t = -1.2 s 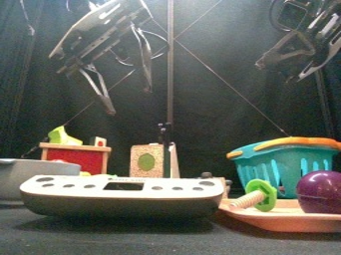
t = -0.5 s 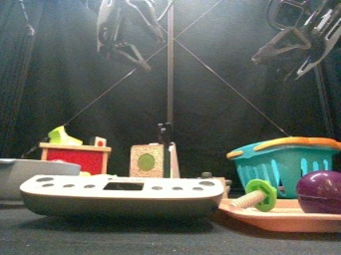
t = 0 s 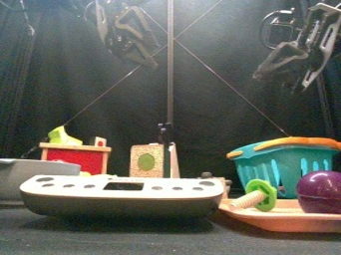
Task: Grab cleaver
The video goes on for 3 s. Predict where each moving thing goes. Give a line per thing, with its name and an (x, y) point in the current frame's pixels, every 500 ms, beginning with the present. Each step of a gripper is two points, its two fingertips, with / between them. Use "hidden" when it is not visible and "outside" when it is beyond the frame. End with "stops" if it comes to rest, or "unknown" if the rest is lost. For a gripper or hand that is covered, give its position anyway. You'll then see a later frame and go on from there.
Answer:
left gripper: (156, 67)/(159, 47) (133, 64)/(129, 47) (123, 80)/(118, 65) (119, 88)/(114, 72) (117, 93)/(113, 78) (116, 95)/(112, 80) (116, 96)/(112, 82)
right gripper: (255, 78)/(279, 93) (280, 126)/(296, 129) (296, 158)/(306, 155) (303, 172)/(311, 166) (308, 182)/(316, 174) (312, 190)/(318, 180) (314, 197)/(320, 186)

